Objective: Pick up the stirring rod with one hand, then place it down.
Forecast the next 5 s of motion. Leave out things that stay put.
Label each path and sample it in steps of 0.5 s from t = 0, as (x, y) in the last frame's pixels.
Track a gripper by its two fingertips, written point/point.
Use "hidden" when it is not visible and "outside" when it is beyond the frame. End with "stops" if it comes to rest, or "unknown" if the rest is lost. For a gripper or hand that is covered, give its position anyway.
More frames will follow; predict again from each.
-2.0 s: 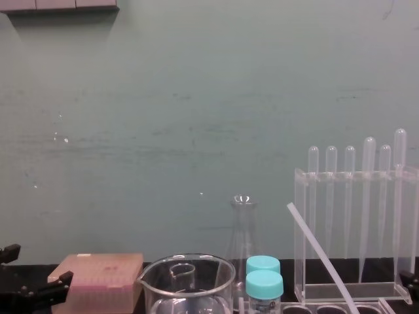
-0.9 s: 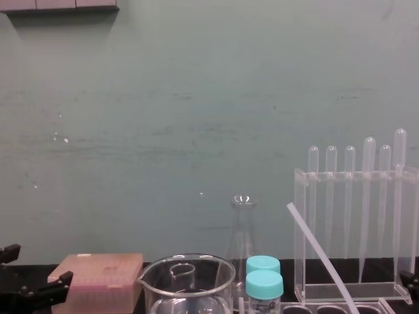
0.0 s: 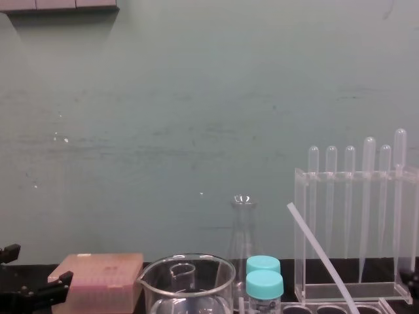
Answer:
white stirring rod: (337, 281) (337, 281) (337, 281) (337, 281) (337, 281) (337, 281) (337, 279) (338, 278) (349, 239) (360, 201) (367, 176)
right black gripper: (403, 277)/(407, 275) (378, 167)/(382, 165) (344, 197)/(360, 189) (310, 228)/(338, 213) (283, 252)/(320, 231) (285, 249)/(318, 231) (294, 244)/(311, 235) (302, 241)/(308, 238) (320, 199)/(328, 196) (339, 156)/(347, 153) (350, 129)/(359, 126)

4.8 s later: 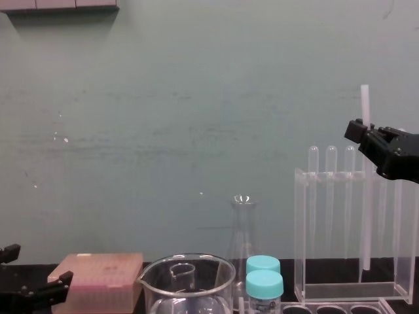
white stirring rod: (367, 177) (367, 174) (367, 172) (367, 172) (367, 172) (367, 172) (367, 172) (366, 175) (366, 181) (365, 187) (361, 216)
right black gripper: (350, 130)/(359, 128) (350, 127)/(359, 124) (350, 125)/(359, 122) (350, 124)/(359, 122) (350, 124)/(359, 122) (350, 124)/(359, 122) (350, 124)/(359, 122) (349, 126)/(358, 124) (347, 132)/(355, 129) (344, 137)/(353, 134) (336, 167)/(344, 164)

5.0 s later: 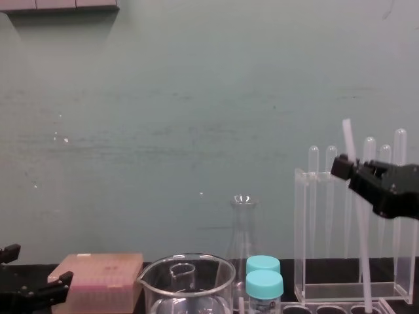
white stirring rod: (361, 216) (348, 264) (343, 270) (339, 277) stops
right black gripper: (336, 167)/(344, 164) (319, 217)/(327, 214) (314, 224)/(325, 217) (309, 231)/(323, 221) (314, 201)/(340, 186) (322, 160)/(361, 141) (352, 202)/(374, 192) (382, 244)/(386, 243) stops

